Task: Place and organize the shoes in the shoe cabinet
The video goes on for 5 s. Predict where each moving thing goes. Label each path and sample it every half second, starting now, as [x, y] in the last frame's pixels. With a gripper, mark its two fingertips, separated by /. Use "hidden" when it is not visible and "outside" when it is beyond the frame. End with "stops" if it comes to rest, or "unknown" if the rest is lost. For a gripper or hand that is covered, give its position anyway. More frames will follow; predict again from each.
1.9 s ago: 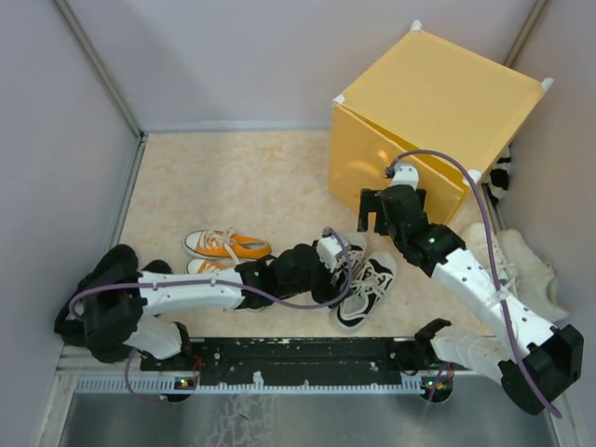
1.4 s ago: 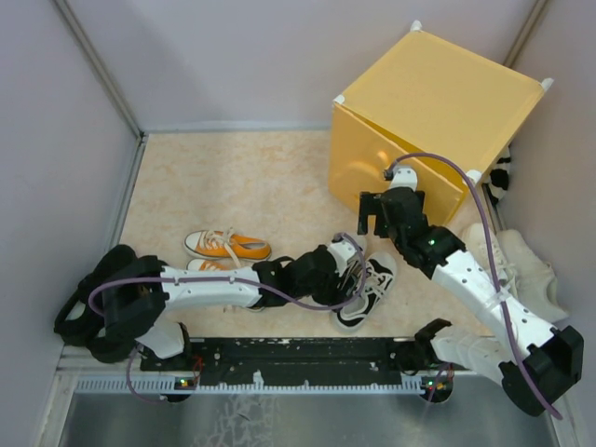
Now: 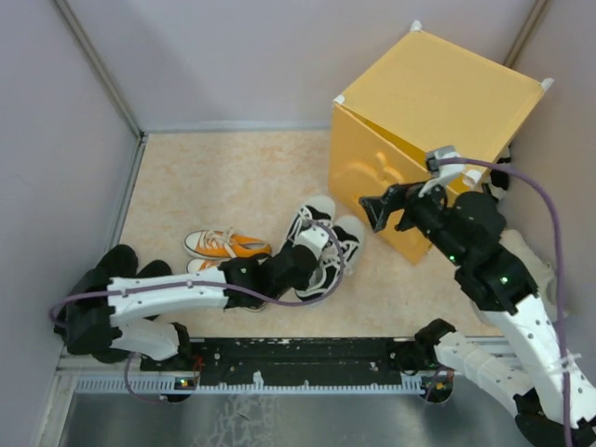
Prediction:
black sneaker with white laces: [303, 237] [251, 189] [237, 180] [230, 170] [278, 156] [328, 145] [373, 154] [364, 177] [309, 156] [348, 201] [322, 204]
black sneaker with white laces: [332, 258] [294, 203] [280, 196] [274, 188] [319, 182] [364, 178] [404, 188] [397, 205] [348, 178] [376, 231] [353, 228]
yellow cabinet door: [386, 182] [383, 185] [378, 187] [368, 192] [352, 196] [338, 199] [331, 199] [326, 198] [299, 191] [291, 182] [299, 190]
robot's left gripper: [310, 264]/[310, 264] [260, 211]/[260, 211] [248, 202]/[248, 202] [243, 200]/[243, 200] [273, 179]/[273, 179] [329, 185]/[329, 185] [378, 204]/[378, 204] [367, 213]/[367, 213] [323, 191]/[323, 191] [345, 233]/[345, 233] [325, 230]/[325, 230]
robot's right gripper: [362, 197]/[397, 185] [401, 164]/[445, 163] [409, 187]/[455, 188] [378, 208]/[415, 198] [396, 193]/[437, 189] [458, 184]/[506, 196] [469, 190]/[518, 205] [471, 192]/[520, 207] [458, 194]/[506, 206] [432, 197]/[478, 202] [439, 186]/[487, 191]

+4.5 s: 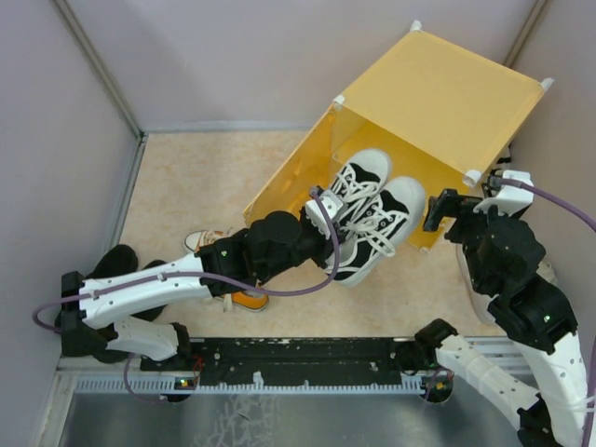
black sneaker with white laces: [350, 201] [323, 205] [323, 193] [347, 176] [373, 155] stops
black sneaker with white laces: [378, 231] [355, 229] [354, 216] [375, 198] [397, 174] [394, 167] [399, 170] stops
yellow cabinet door: [291, 182] [301, 191] [291, 182] [294, 184] [299, 189] [293, 184] [295, 186] [302, 191] [297, 187] [292, 183] [291, 182]
robot's left gripper: [348, 232]/[348, 232] [328, 232]/[328, 232] [315, 223]/[315, 223] [344, 200]/[344, 200] [377, 170]/[377, 170] [371, 163]/[373, 165] [370, 132]/[398, 152] [351, 158]/[378, 184] [304, 176]/[333, 200] [280, 177]/[312, 199] [279, 176]/[311, 199]
robot's right gripper: [433, 196]/[479, 202] [440, 186]/[488, 192] [427, 185]/[474, 187] [425, 182]/[473, 185] [427, 176]/[475, 179] [430, 169]/[479, 173] [428, 170]/[477, 173] [409, 179]/[454, 180] [374, 194]/[413, 194] [372, 198]/[409, 199] [369, 183]/[400, 188]

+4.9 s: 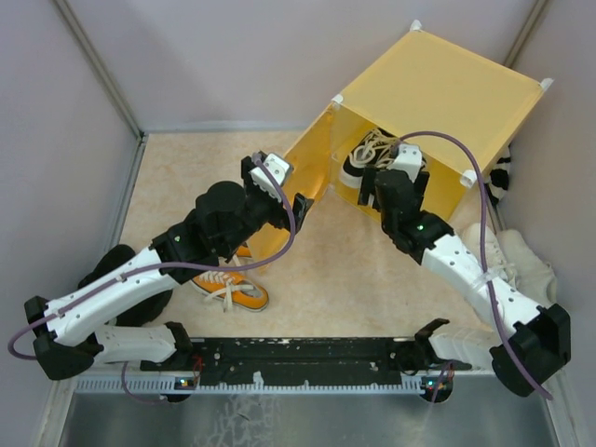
black sneaker with white laces: [371, 152] [371, 152] [371, 152] [371, 152] [371, 152] [372, 149] [375, 141] [378, 131] [380, 127] stops
black sneaker with white laces: [399, 170] [407, 164] [411, 160] stops
robot's right gripper: [370, 185]/[405, 189] [389, 181]/[391, 181] [391, 168]/[403, 170] [377, 173]/[400, 174] [355, 181]/[379, 180] [354, 171]/[373, 171] [368, 157]/[384, 158] [359, 133]/[375, 134] [357, 131]/[376, 132] [355, 150]/[380, 150] [386, 174]/[413, 179]

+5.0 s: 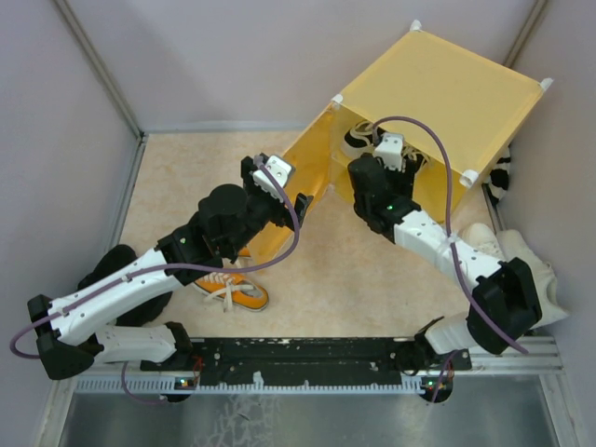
black sneaker with white laces: [413, 156] [413, 156] [413, 150] [413, 144] stops
robot's right gripper: [383, 172]/[410, 177] [396, 167]/[415, 173] [391, 149]/[402, 153] [386, 135]/[397, 139] [376, 129]/[394, 135] [375, 149]/[404, 154] [383, 165]/[413, 170] [384, 153]/[411, 161] [384, 154]/[412, 160] [381, 174]/[413, 172] [375, 190]/[403, 184]

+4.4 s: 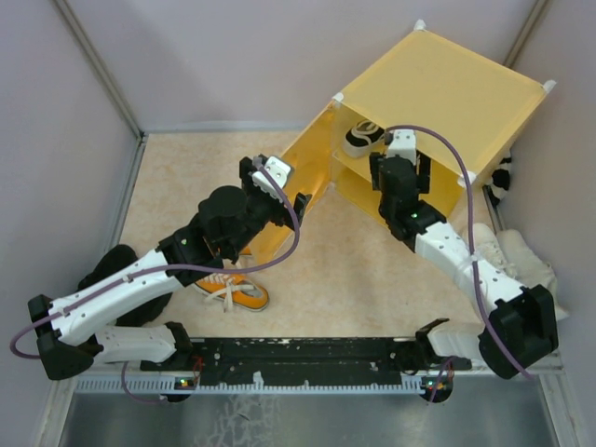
yellow cabinet door: [291, 182] [291, 182] [291, 182] [291, 182] [291, 182] [291, 182] [291, 182] [291, 182] [296, 186] [307, 191] [322, 194]
robot's left gripper: [276, 173]/[309, 194] [276, 173]/[309, 194] [275, 173]/[308, 195] [273, 172]/[306, 193] [272, 172]/[306, 193] [272, 172]/[306, 193] [272, 172]/[306, 193] [273, 172]/[307, 193] [268, 166]/[298, 197] [211, 187]/[249, 189] [217, 216]/[246, 207]
robot's right gripper: [387, 169]/[419, 168] [374, 187]/[403, 182] [378, 187]/[405, 183] [378, 177]/[400, 173] [386, 175]/[405, 172] [388, 163]/[401, 161] [376, 161]/[399, 156] [357, 177]/[383, 169] [334, 212]/[358, 199] [334, 227]/[358, 212] [338, 230]/[363, 217]

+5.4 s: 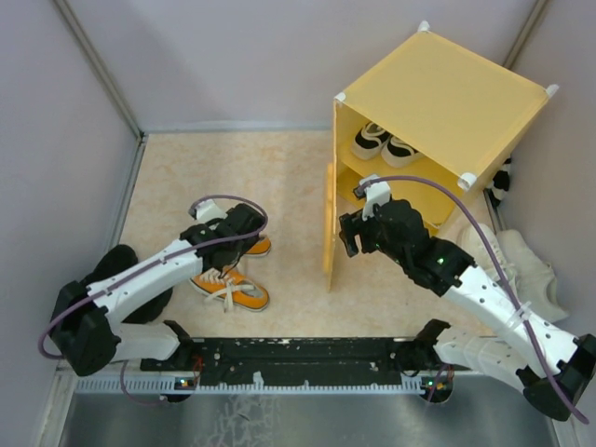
orange sneaker: [227, 244] [227, 244] [228, 245] [233, 248] [238, 252] [243, 262] stops
robot's left gripper: [235, 249]/[250, 235] [239, 255]/[250, 240] [243, 247]/[247, 242] [247, 248]/[247, 248] [249, 260]/[249, 260] [244, 263]/[264, 248] [238, 282]/[255, 268] [237, 298]/[255, 283] [245, 295]/[260, 281] [241, 288]/[255, 273] [240, 289]/[254, 274]

